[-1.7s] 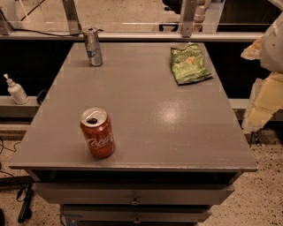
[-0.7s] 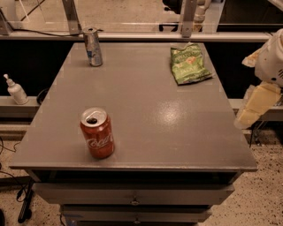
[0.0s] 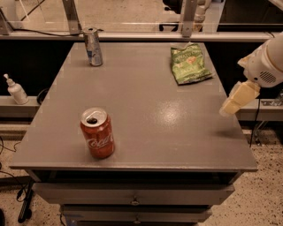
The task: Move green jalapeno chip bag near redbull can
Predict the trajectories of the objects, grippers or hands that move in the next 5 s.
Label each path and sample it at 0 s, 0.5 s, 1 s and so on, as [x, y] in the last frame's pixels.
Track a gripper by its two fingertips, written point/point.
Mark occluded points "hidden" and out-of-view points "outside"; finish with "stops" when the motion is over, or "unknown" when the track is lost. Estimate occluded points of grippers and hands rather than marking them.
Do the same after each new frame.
green jalapeno chip bag: [189, 64] [189, 64] [189, 64] [189, 64] [189, 64] [189, 63] [190, 60] [186, 57] [180, 55] [172, 51] [153, 44]
robot gripper with yellow fingers: [223, 113]/[239, 63] [206, 104]/[227, 61] [194, 97]/[217, 62] [186, 92]/[209, 63] [187, 87]/[203, 65] [187, 81]/[198, 65] [189, 71]/[194, 60] [185, 63]/[188, 56] [180, 60]/[184, 53] [173, 57]/[177, 49] [156, 50]/[160, 42]

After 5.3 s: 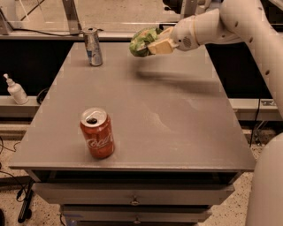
green jalapeno chip bag: [146, 42] [140, 44] [135, 48] [128, 51] [124, 55] [121, 56] [116, 56] [118, 55] [122, 54] [124, 54] [124, 54]
robot gripper with yellow fingers: [149, 49]/[153, 40] [143, 52]/[147, 42] [138, 55]/[142, 45] [131, 58]/[135, 48] [127, 61]/[130, 51] [124, 62]/[127, 52] [119, 61]/[122, 51] [117, 70]/[124, 45] [121, 73]/[130, 40] [127, 72]/[135, 37] [133, 70]/[141, 36]

